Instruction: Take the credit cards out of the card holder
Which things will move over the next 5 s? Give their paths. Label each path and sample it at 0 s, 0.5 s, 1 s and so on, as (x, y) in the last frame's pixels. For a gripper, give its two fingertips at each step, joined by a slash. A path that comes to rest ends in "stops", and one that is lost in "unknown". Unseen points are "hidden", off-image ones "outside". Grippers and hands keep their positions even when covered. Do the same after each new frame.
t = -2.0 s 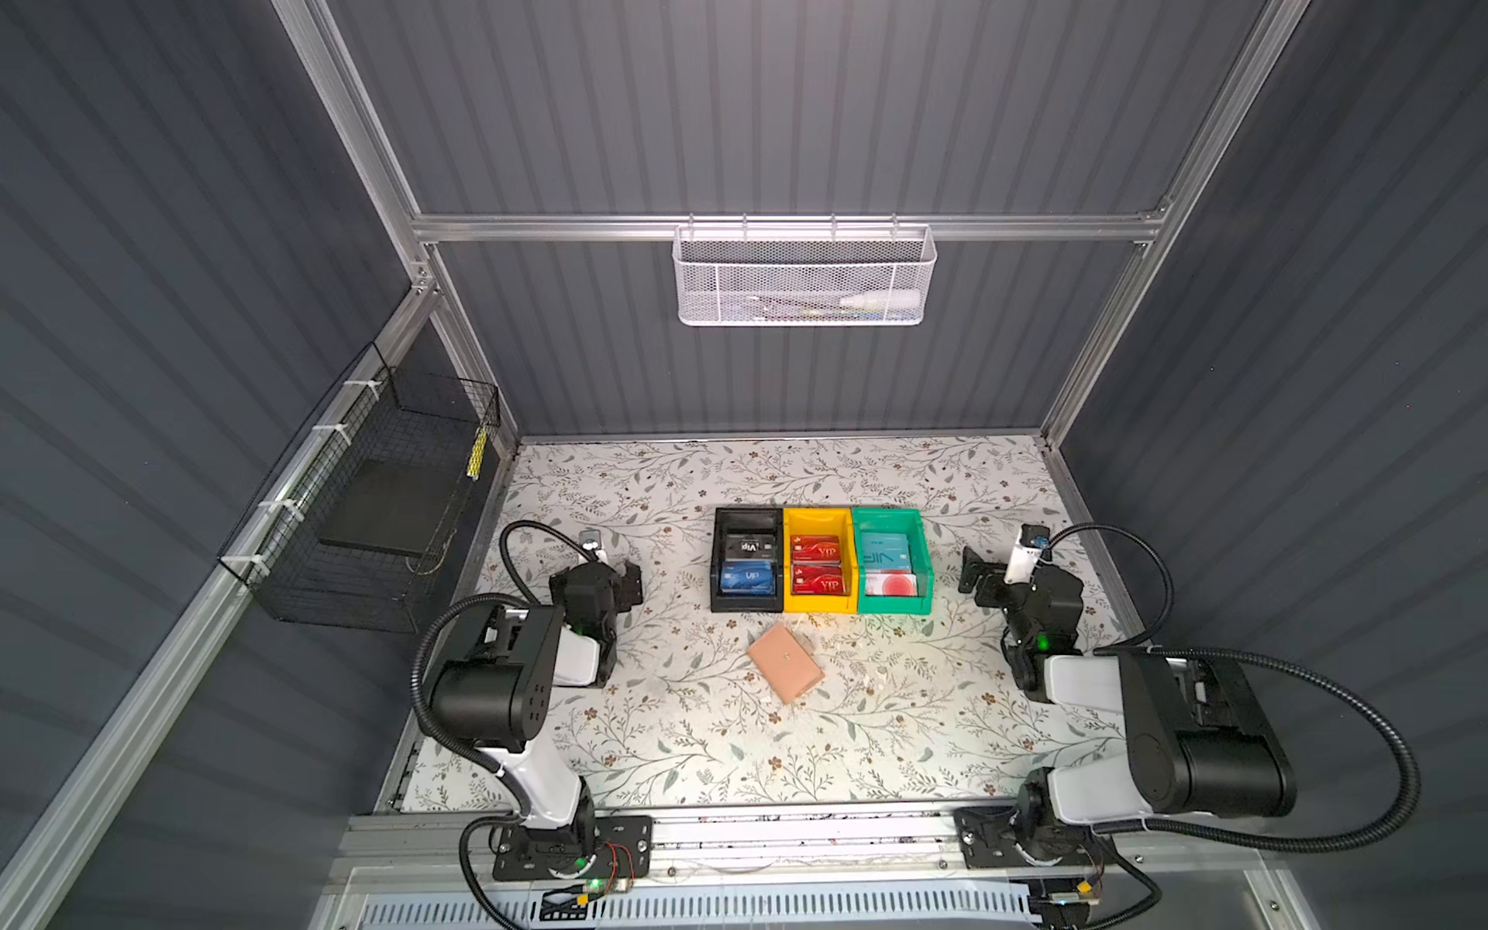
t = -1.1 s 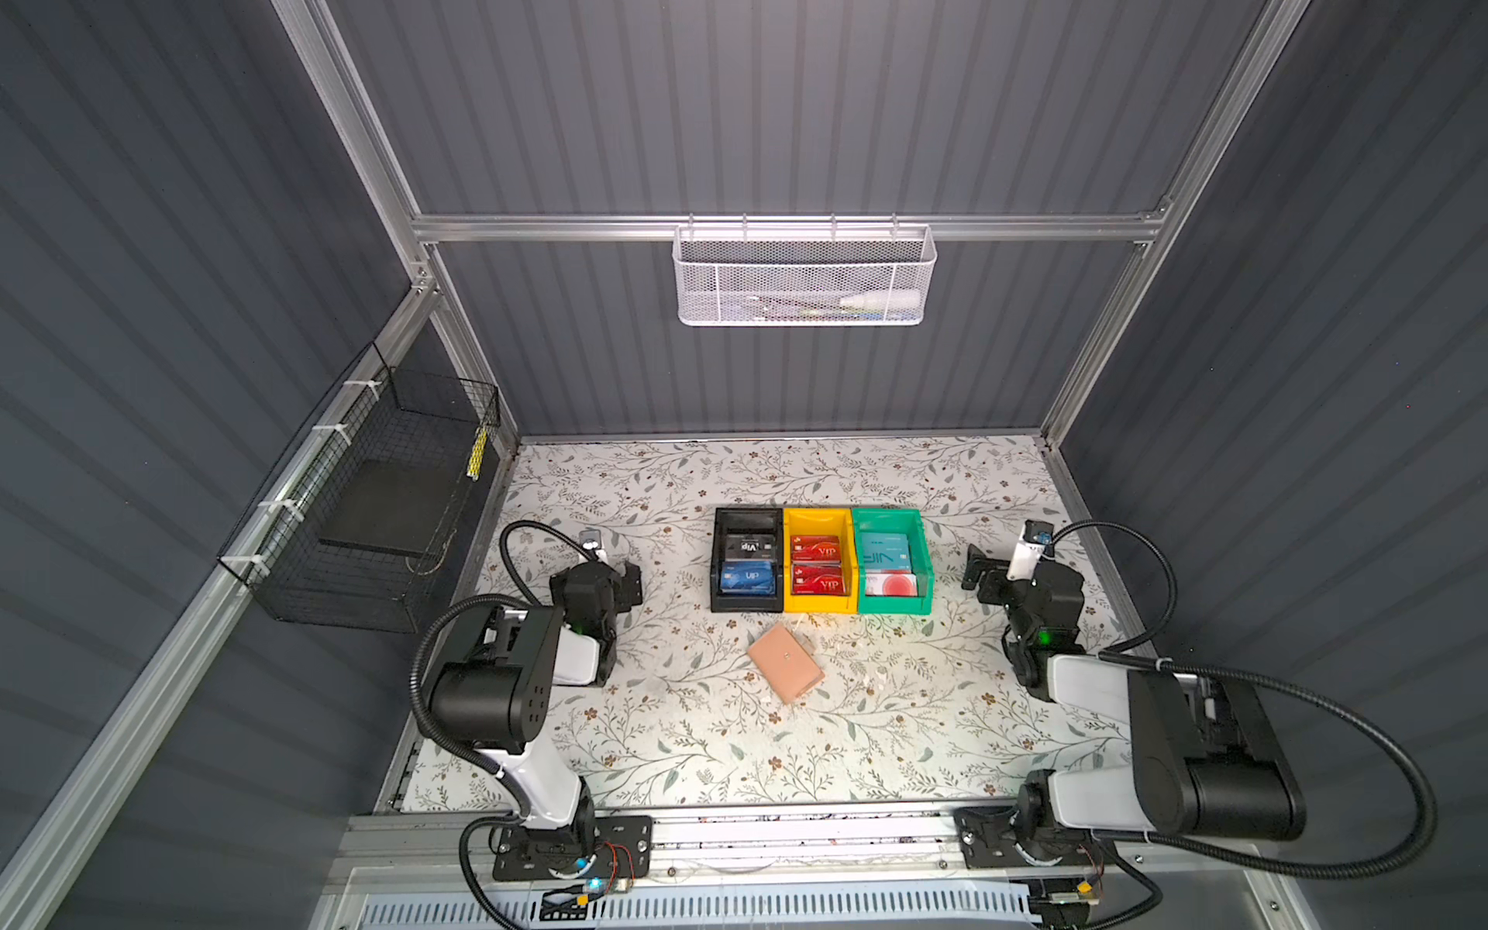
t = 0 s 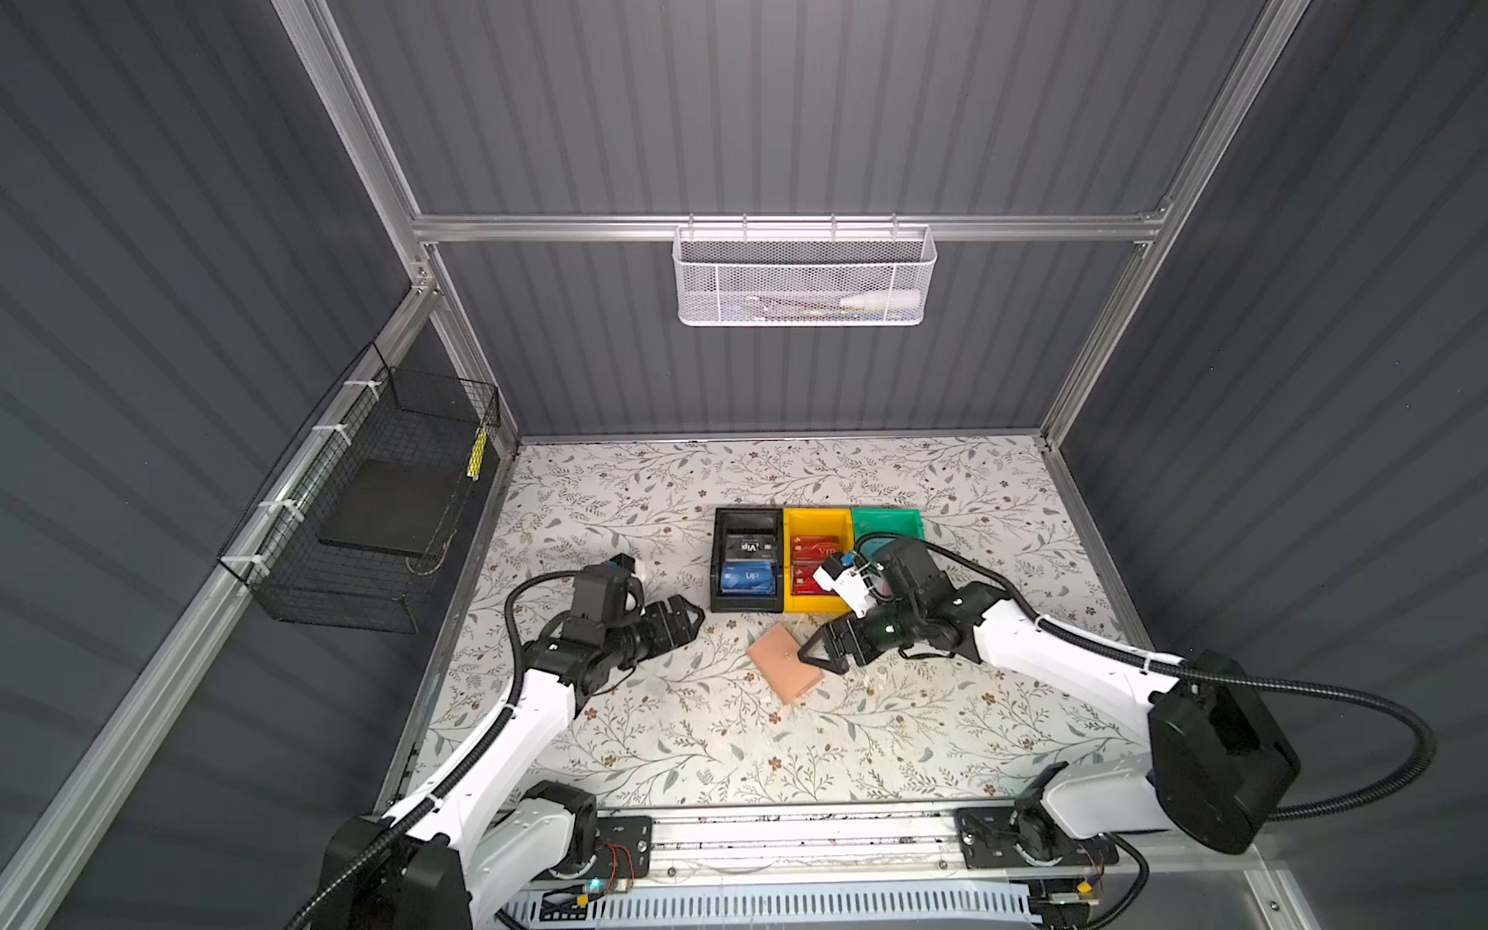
left gripper: (702, 609)/(688, 637) (721, 623)/(692, 654) (730, 632)/(693, 665) (724, 640)/(692, 677) (702, 647)/(679, 680) (708, 659)/(687, 693) (716, 642)/(695, 675) (714, 644)/(693, 677) (714, 646)/(695, 676) (719, 642)/(701, 672) (727, 647)/(713, 667)
right gripper: (800, 656)/(839, 672) (793, 670)/(831, 675) (788, 672)/(823, 674) (763, 676)/(796, 676) (740, 707)/(770, 698) (741, 706)/(769, 699) (737, 698)/(762, 692) (730, 686)/(751, 683) stops

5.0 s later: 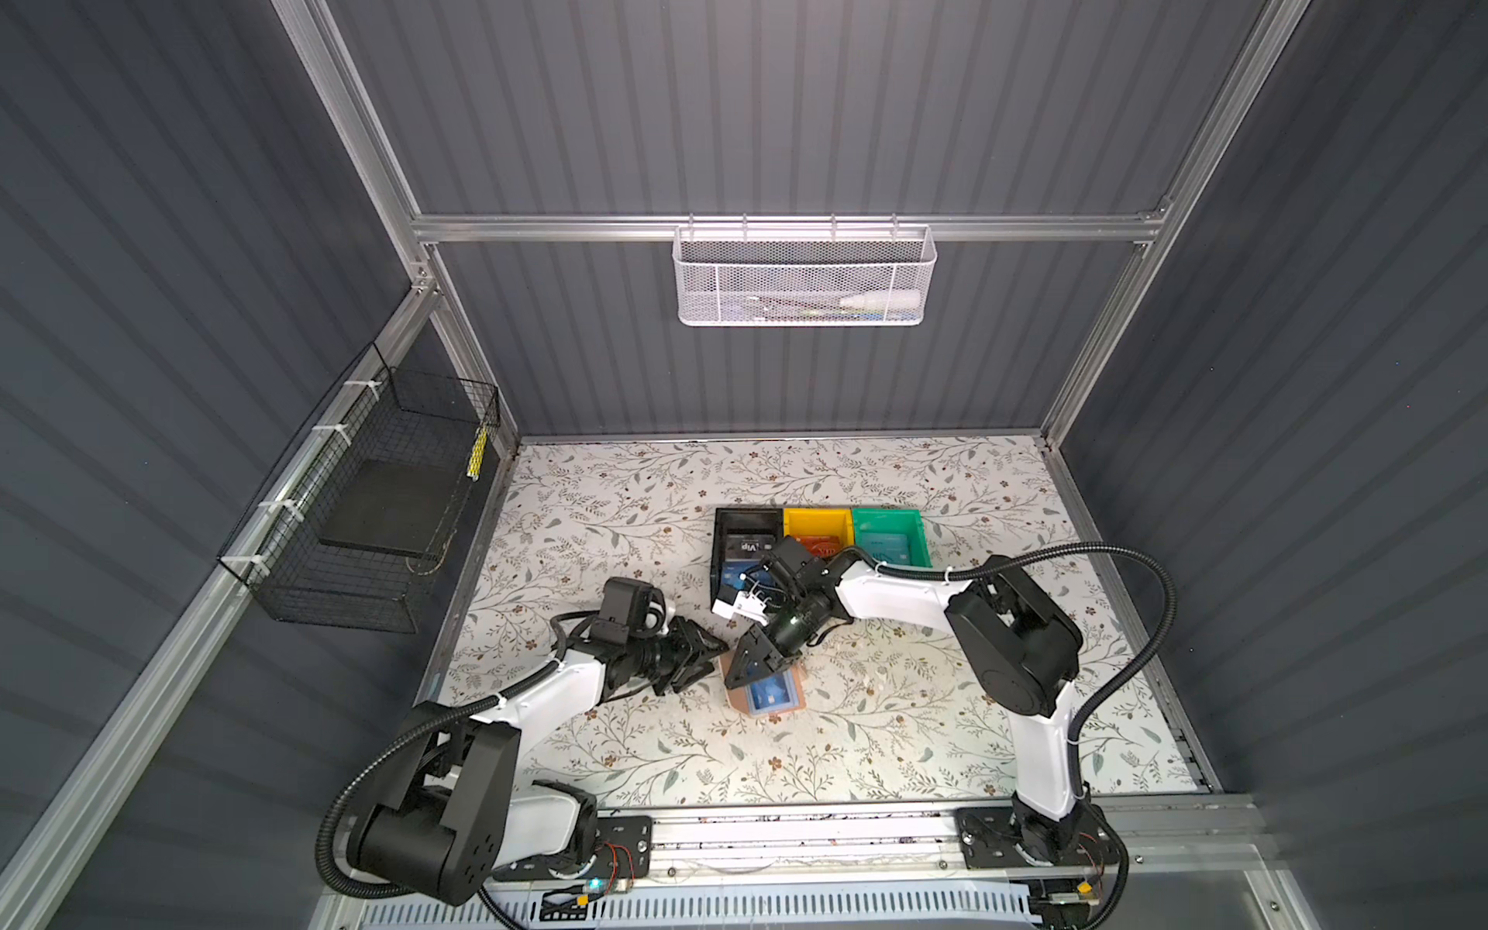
left gripper: (728, 646)/(714, 667) (716, 658)/(707, 667) (711, 663)/(707, 670) (711, 654)/(706, 660) (709, 628)/(703, 635) (724, 618)/(717, 626) (735, 655)/(728, 663) (728, 685)/(723, 692) (725, 681)/(721, 689) (728, 669)/(723, 679) (729, 665)/(723, 676)
right gripper: (728, 684)/(749, 679) (749, 681)/(765, 679) (765, 674)/(774, 677) stops

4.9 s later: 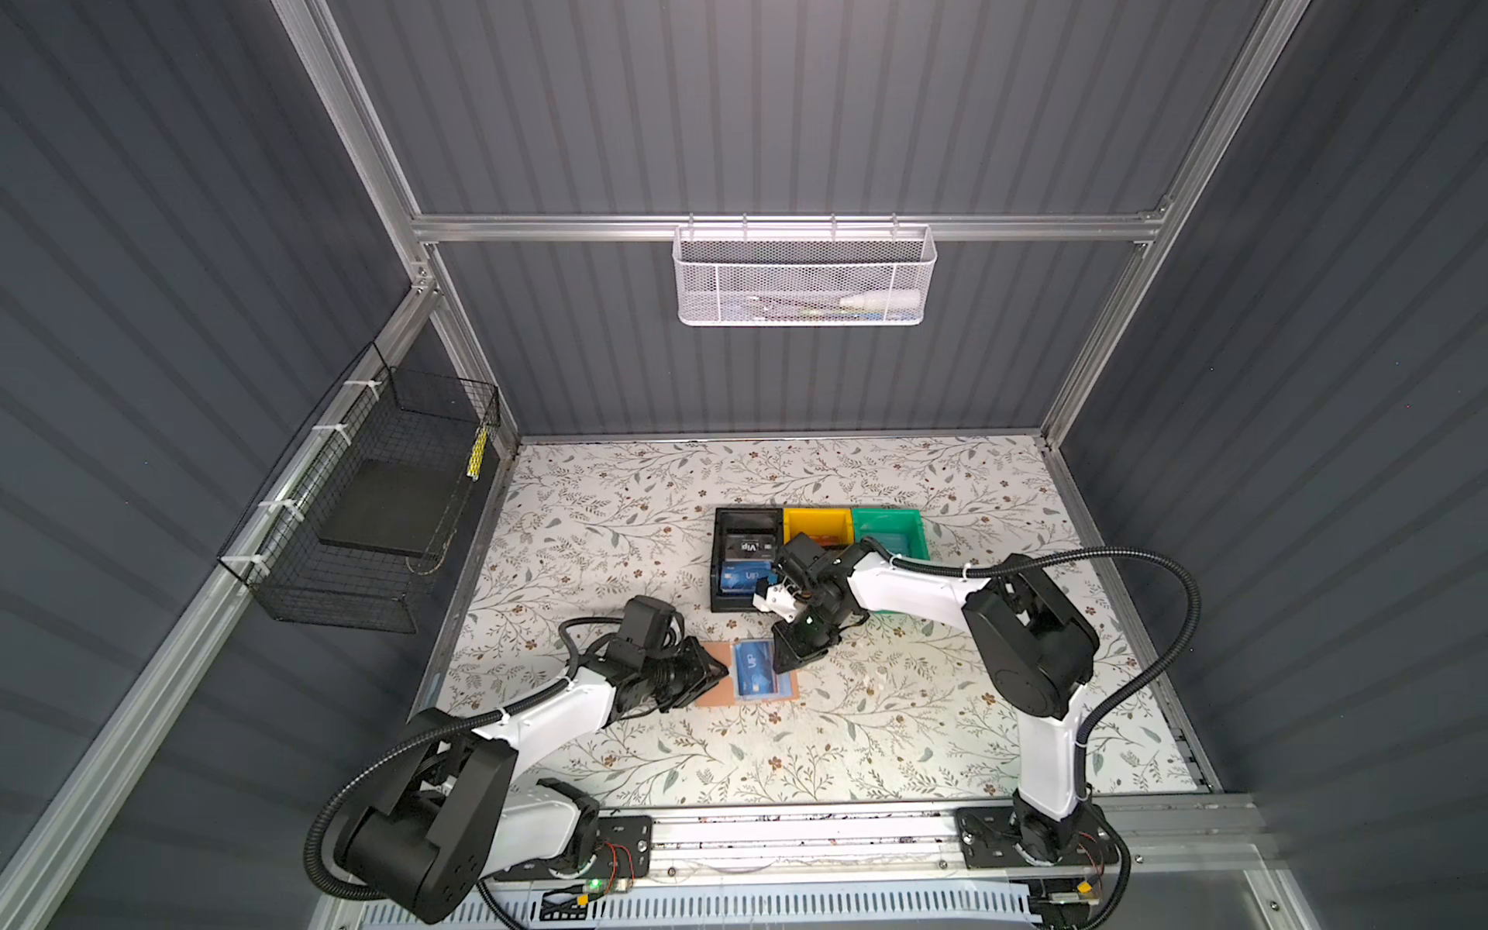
blue credit card: (753, 667) (753, 667) (754, 667) (756, 667) (756, 667) (749, 674) (735, 673) (720, 673) (715, 664) (737, 636) (747, 625)
left gripper: (728, 667)/(721, 679) (735, 656)/(730, 665) (738, 654)/(734, 663) (742, 656)/(739, 663) (742, 658)/(739, 663) (735, 665)/(732, 670) (721, 662)/(718, 667) (707, 660)/(704, 665) (701, 651)/(698, 656) (723, 624)/(720, 629) (733, 613)/(731, 618)
right gripper: (774, 667)/(781, 670) (774, 667)/(781, 670) (774, 667)/(781, 670) (774, 667)/(781, 670) (774, 667)/(781, 670) (774, 667)/(781, 670) (774, 664)/(782, 667) (774, 661)/(783, 665) (770, 649)/(780, 654) (762, 618)/(773, 627) (760, 613)/(771, 625)

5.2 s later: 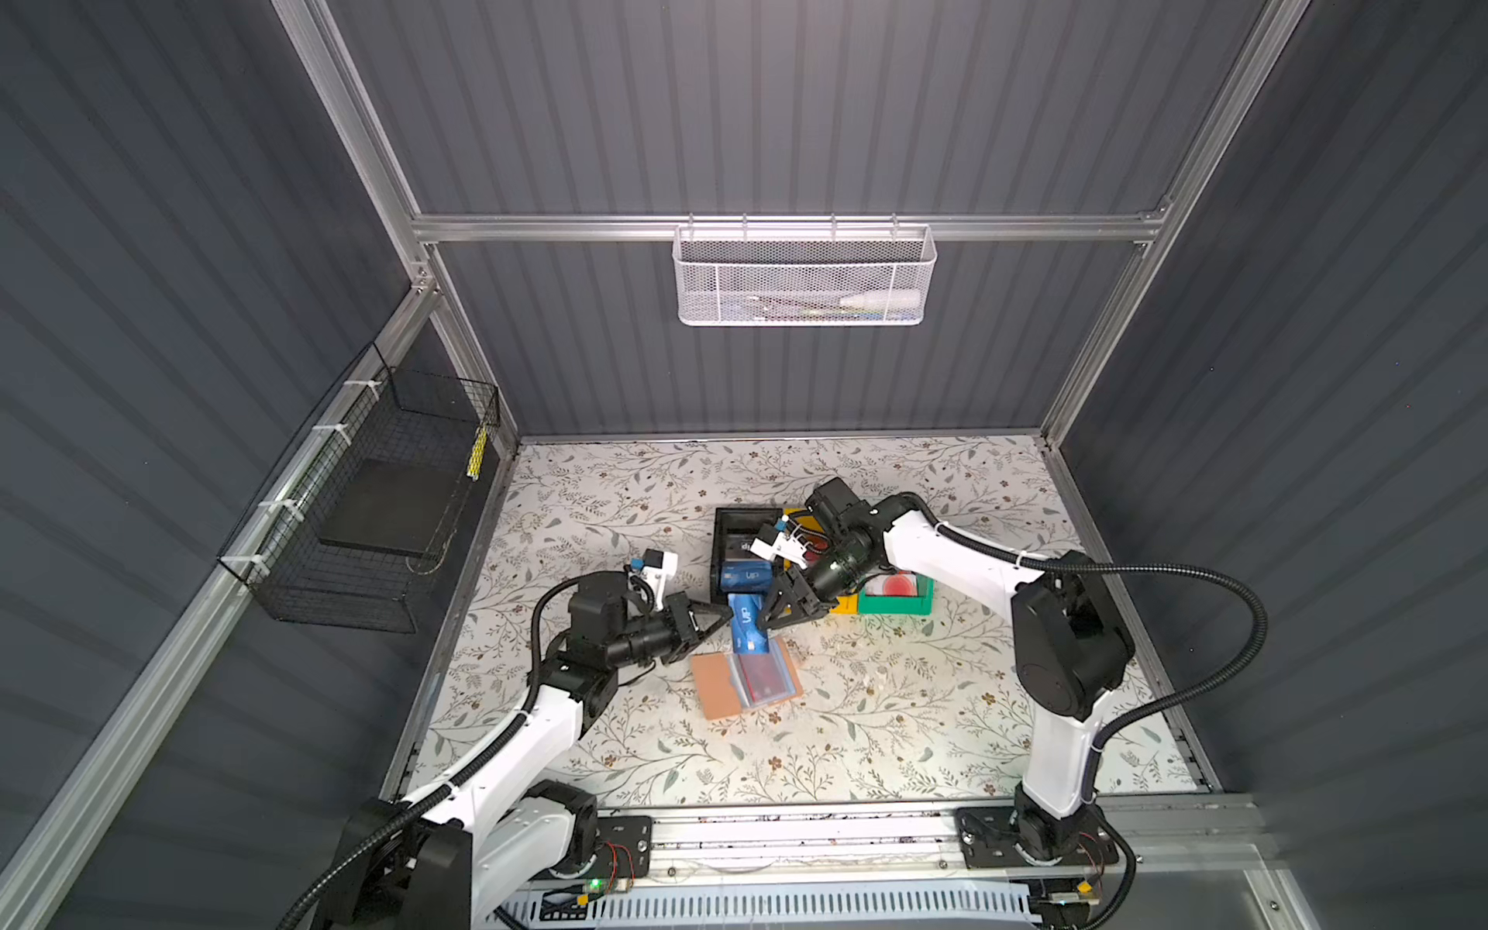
blue credit card: (749, 623) (744, 623) (740, 613) (741, 570) (736, 562) (733, 559) (734, 558) (745, 559) (757, 562) (766, 568) (775, 575)
left gripper: (735, 611)/(732, 616) (734, 611)/(731, 617) (730, 608)/(727, 617) (720, 591)/(713, 608) (719, 574)/(711, 592) (724, 574)/(717, 585) (725, 574)/(720, 582) (735, 572)/(731, 579) (745, 571)/(743, 578) (752, 575)/(751, 582) (759, 580)/(759, 587)
right gripper: (758, 616)/(770, 628) (753, 617)/(763, 627) (751, 609)/(758, 616) (751, 570)/(756, 577) (743, 562)/(748, 569) (740, 559)/(747, 568) (741, 560)/(750, 569) (764, 545)/(777, 557) (786, 532)/(802, 545) (787, 541)/(803, 552) (788, 549)/(804, 559)

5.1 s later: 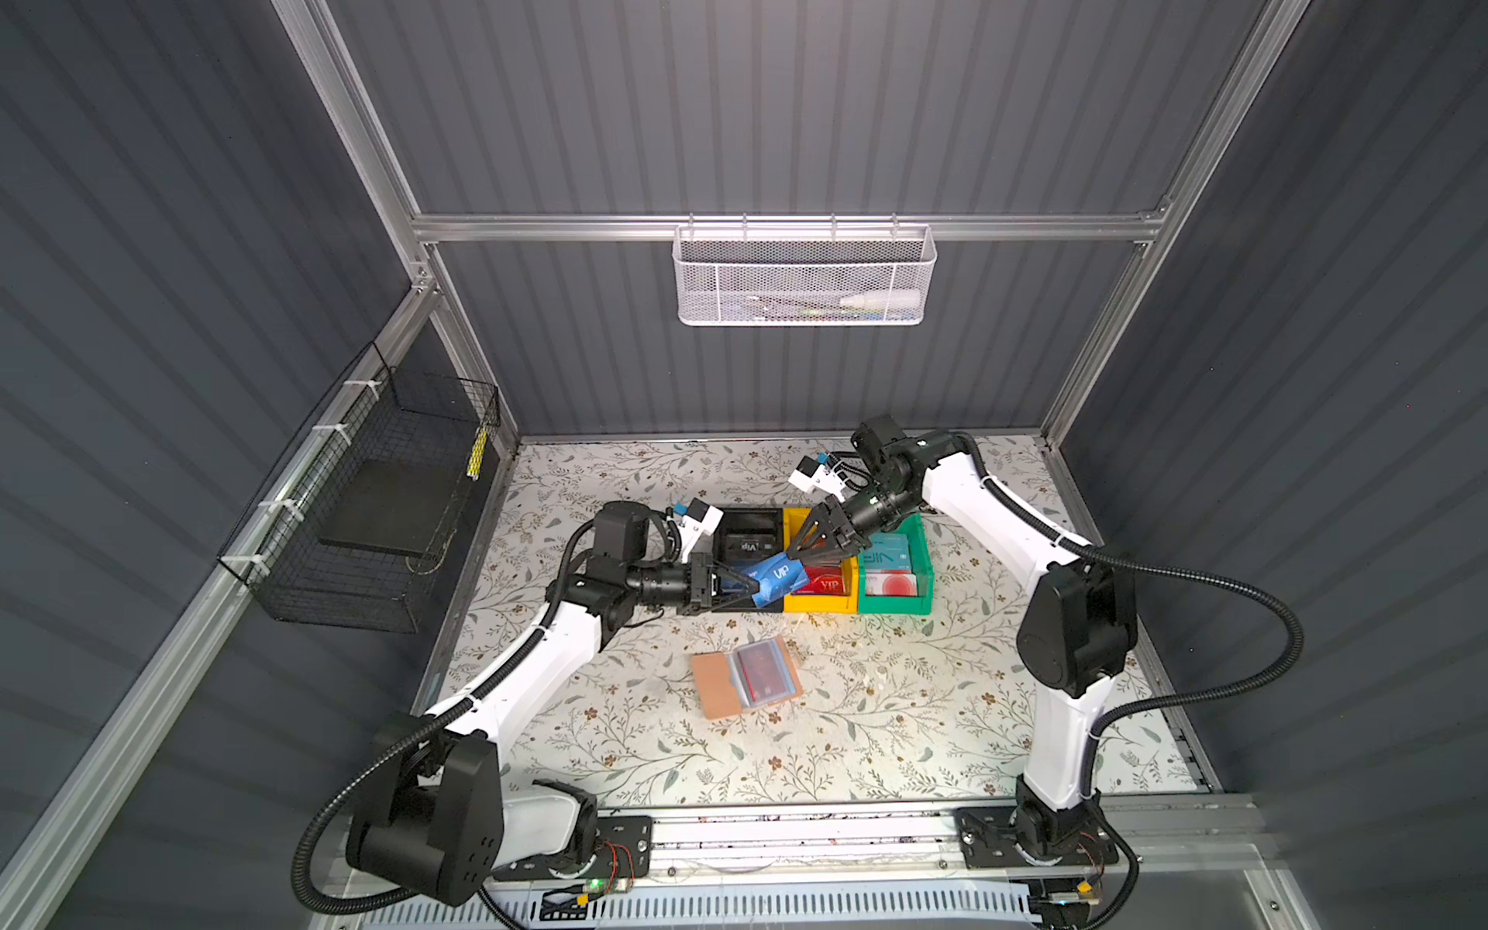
blue credit card: (777, 577) (776, 575) (775, 573) (771, 564) (762, 545) (757, 536) (755, 535) (757, 538) (766, 547) stops
left gripper: (760, 581)/(760, 588) (761, 579)/(760, 586) (762, 576)/(760, 585) (759, 567)/(757, 576) (750, 549)/(748, 556) (746, 540)/(743, 547) (745, 538)/(742, 545) (748, 540)/(745, 547) (757, 546)/(754, 553) stops
right gripper: (788, 551)/(804, 560) (788, 553)/(804, 563) (788, 555)/(803, 566) (785, 549)/(799, 562) (777, 534)/(791, 547) (774, 527)/(788, 542) (773, 526)/(788, 542) (777, 521)/(794, 535) (788, 511)/(810, 518) (792, 513)/(815, 517) (791, 523)/(813, 527)

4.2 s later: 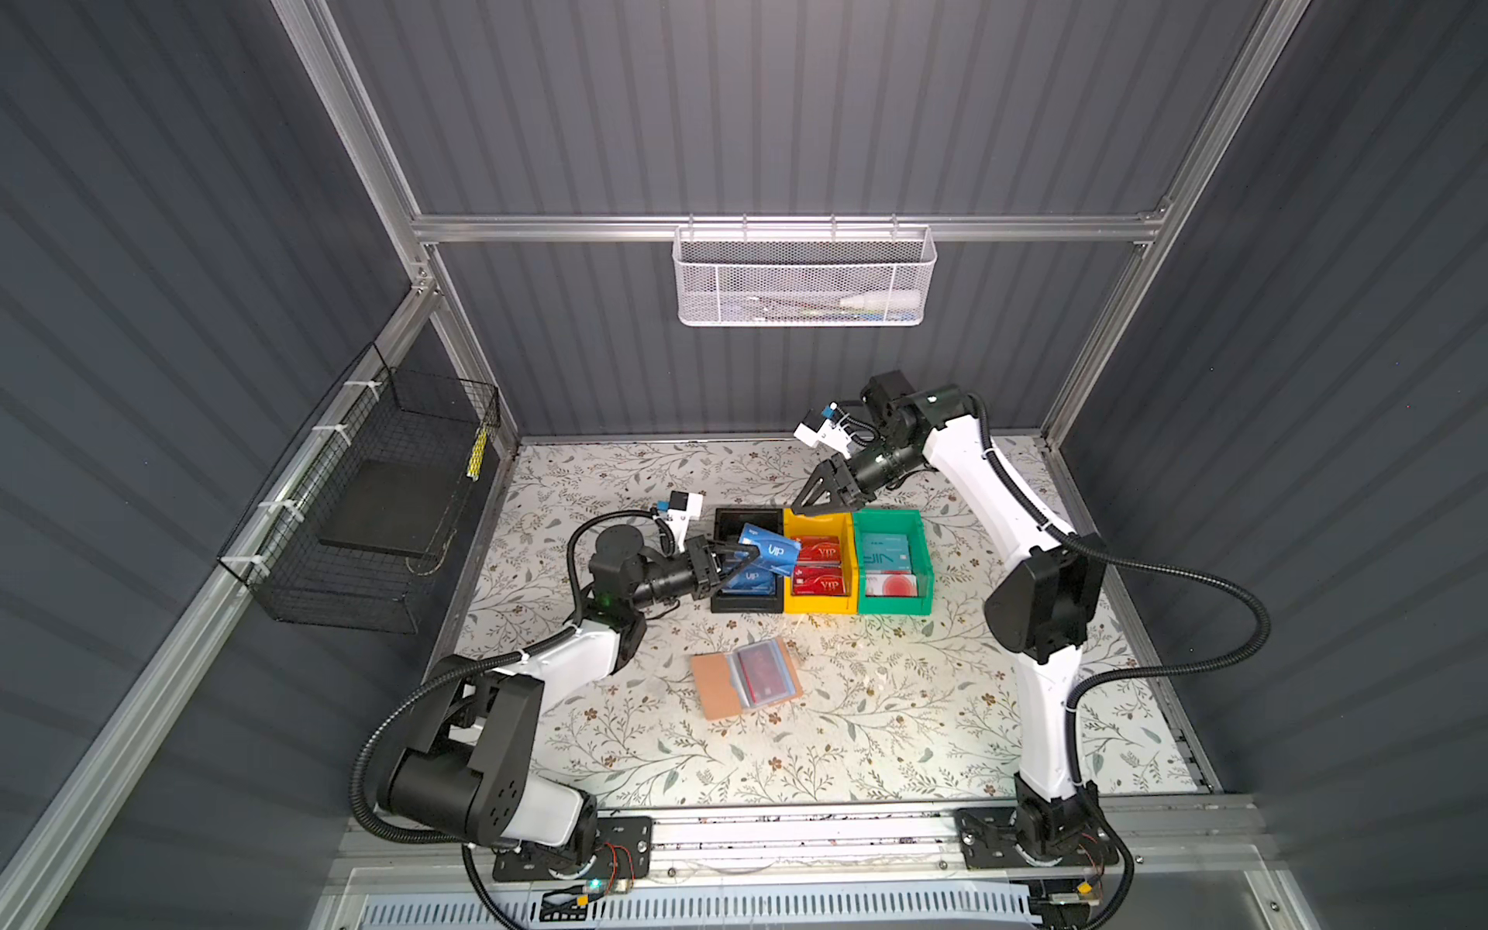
blue credit card: (770, 551) (773, 553) (777, 555) (781, 555) (784, 555) (785, 562) (777, 568) (750, 569) stops
left gripper: (760, 549)/(758, 556) (764, 550)/(762, 557) (767, 552)/(765, 559) (771, 552)/(768, 559) (774, 552)/(771, 558) (773, 555)/(769, 565) (756, 564)/(749, 582) (729, 580)/(720, 601) (721, 585)/(712, 606) stops
right gripper: (793, 507)/(816, 511) (792, 517)/(814, 521) (791, 527)/(812, 531) (791, 533)/(811, 539) (792, 537)/(810, 544) (792, 543)/(808, 549) (784, 550)/(795, 555) (754, 553)/(764, 559) (748, 558)/(759, 564) stops

